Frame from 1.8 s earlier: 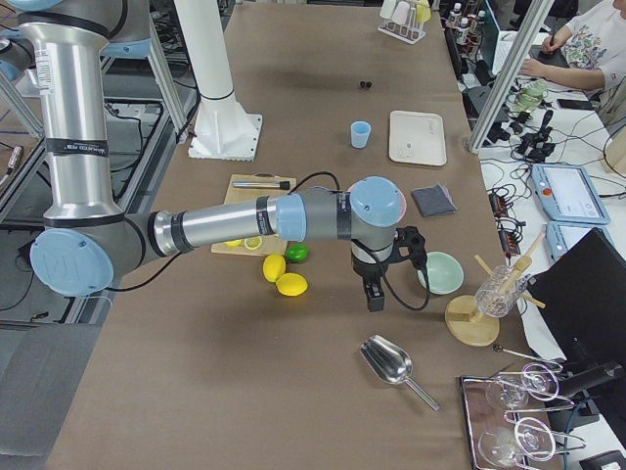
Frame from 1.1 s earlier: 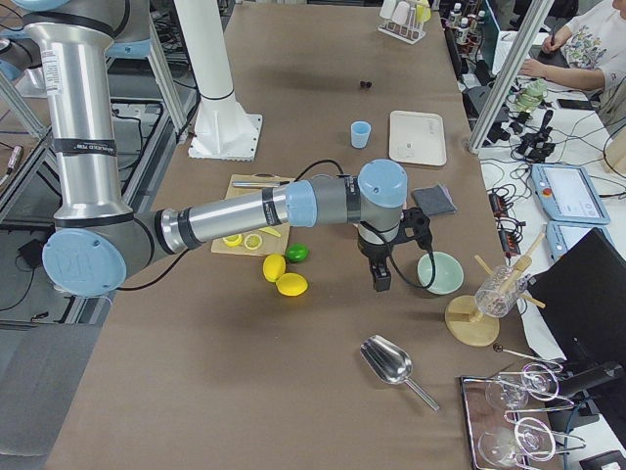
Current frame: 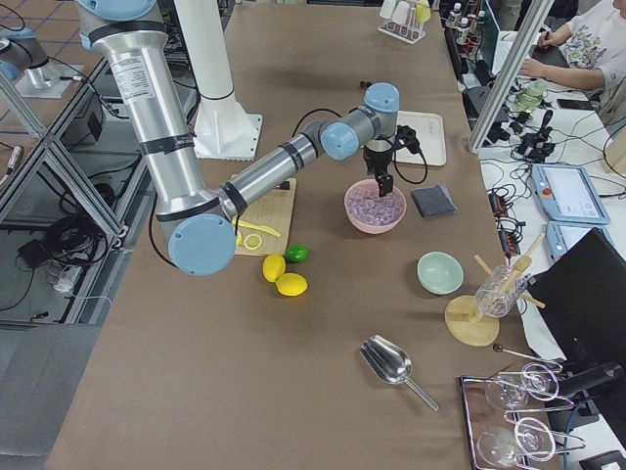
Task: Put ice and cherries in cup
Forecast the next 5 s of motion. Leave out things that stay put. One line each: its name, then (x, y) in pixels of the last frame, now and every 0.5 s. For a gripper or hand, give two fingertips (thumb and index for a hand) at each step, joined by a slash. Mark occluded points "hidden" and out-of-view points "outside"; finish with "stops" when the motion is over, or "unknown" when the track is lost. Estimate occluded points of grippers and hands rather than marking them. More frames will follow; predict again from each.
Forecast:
clear ice cube: (384, 212) (384, 212) (384, 212) (384, 212) (384, 212) (384, 212) (383, 211) (379, 196) (370, 167) (362, 137) (357, 121)
hand on the right: (545, 43)/(540, 45) (548, 48)/(544, 51) (554, 60)/(547, 61) (555, 63)/(547, 63) (554, 63)/(546, 63) (554, 63)/(545, 63) (554, 61)/(545, 62) (554, 59)/(546, 60) (555, 57)/(547, 59) stops
robot's right gripper: (372, 175)/(382, 195) (377, 190)/(390, 208) (375, 196)/(387, 213) (375, 196)/(387, 212) (374, 199)/(386, 214) (375, 202)/(385, 214) (378, 205)/(382, 211) (377, 203)/(382, 208) (374, 165)/(377, 171) (357, 114)/(358, 119) (356, 120)/(358, 125)

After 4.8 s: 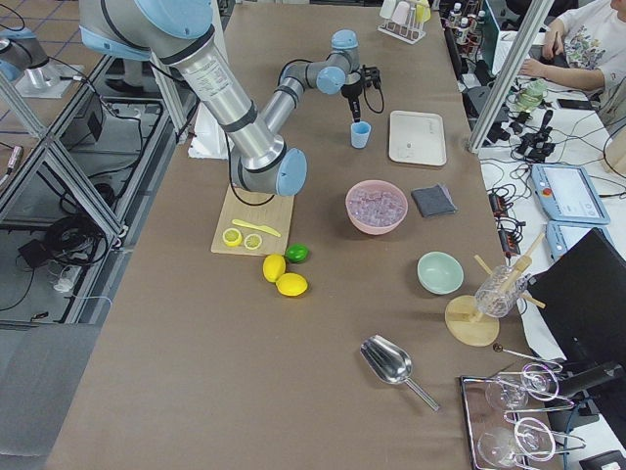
clear ice cube: (378, 213) (378, 213) (378, 213) (378, 213) (378, 213) (378, 213) (378, 213) (378, 213) (378, 213) (378, 213) (375, 190)
robot's right gripper: (356, 116)/(357, 121) (358, 121)/(359, 126) (361, 121)/(364, 129) (369, 122)/(375, 138) (367, 161)/(379, 178) (361, 178)/(375, 195) (366, 190)/(380, 207) (370, 198)/(383, 215) (370, 202)/(383, 217) (374, 207)/(379, 213) (375, 202)/(380, 209)

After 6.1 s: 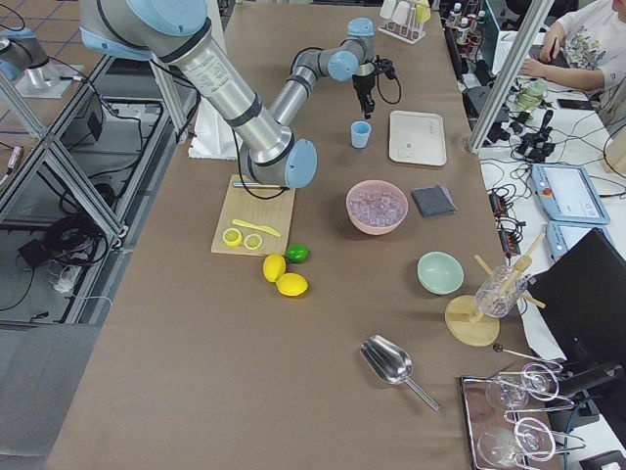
robot's right gripper: (365, 114)/(368, 119) (367, 118)/(369, 123) (366, 119)/(370, 125) (378, 121)/(387, 137) (377, 168)/(391, 184) (367, 195)/(383, 210) (369, 206)/(387, 219) (370, 212)/(388, 224) (370, 213)/(386, 224) (371, 216)/(383, 223) (368, 212)/(381, 219)

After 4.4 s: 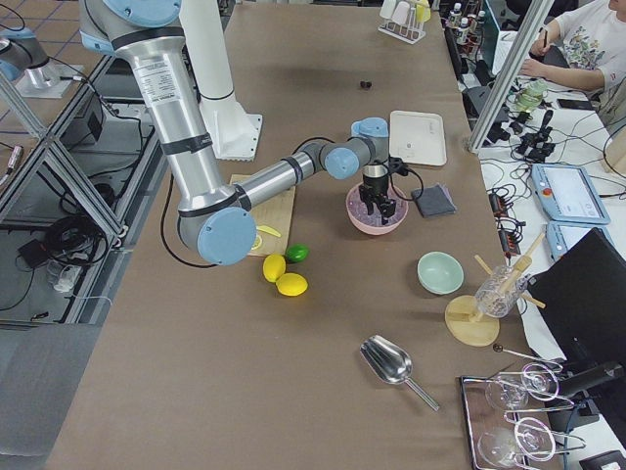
clear ice cube: (373, 221) (373, 221) (373, 221) (373, 221) (373, 221) (373, 221) (373, 221) (368, 196) (362, 161) (356, 125) hidden
robot's right gripper: (372, 216)/(383, 223) (369, 213)/(381, 221) (367, 212)/(380, 219) (365, 213)/(379, 219) (365, 216)/(379, 222) (366, 219)/(378, 225) (370, 222)/(376, 225) (379, 211)/(385, 213) (373, 157)/(377, 160) (353, 121)/(356, 125) (353, 119)/(355, 123)

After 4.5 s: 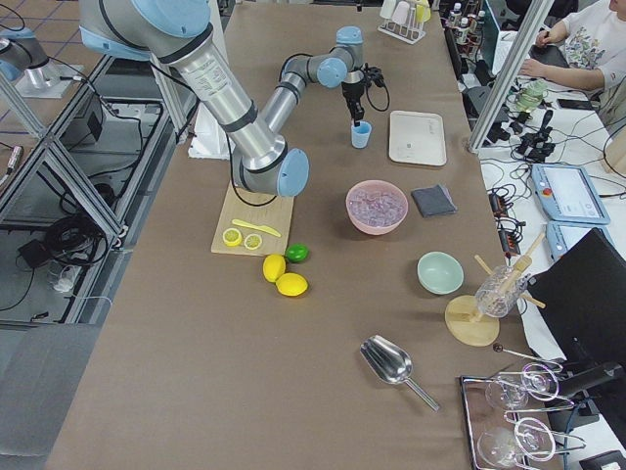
robot's right gripper: (353, 121)/(356, 125) (353, 119)/(355, 123) (359, 120)/(362, 124) (364, 121)/(366, 125) (365, 124)/(368, 128) (368, 119)/(376, 130) (390, 131)/(404, 147) (389, 206)/(412, 228) (365, 252)/(389, 279) (359, 265)/(383, 293) (362, 280)/(386, 309)

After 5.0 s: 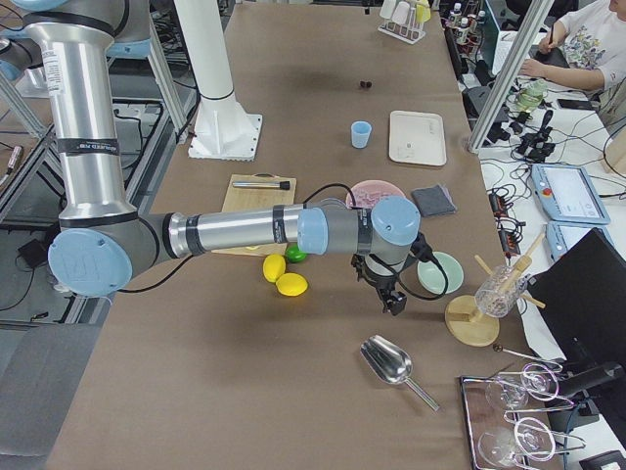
robot's left gripper: (369, 11)/(365, 19) (387, 28)/(382, 37) (378, 62)/(373, 71) (374, 73)/(369, 83) (369, 81)/(366, 90) (368, 82)/(366, 92) (368, 84)/(365, 93) (367, 86)/(364, 93) (366, 89)/(366, 92) (372, 86)/(372, 88) (376, 89)/(375, 91)
robot's right gripper: (363, 281)/(386, 310) (363, 285)/(386, 314) (361, 292)/(381, 324) (361, 295)/(379, 328) (361, 292)/(380, 325) (358, 296)/(376, 329) (347, 307)/(365, 340) stops

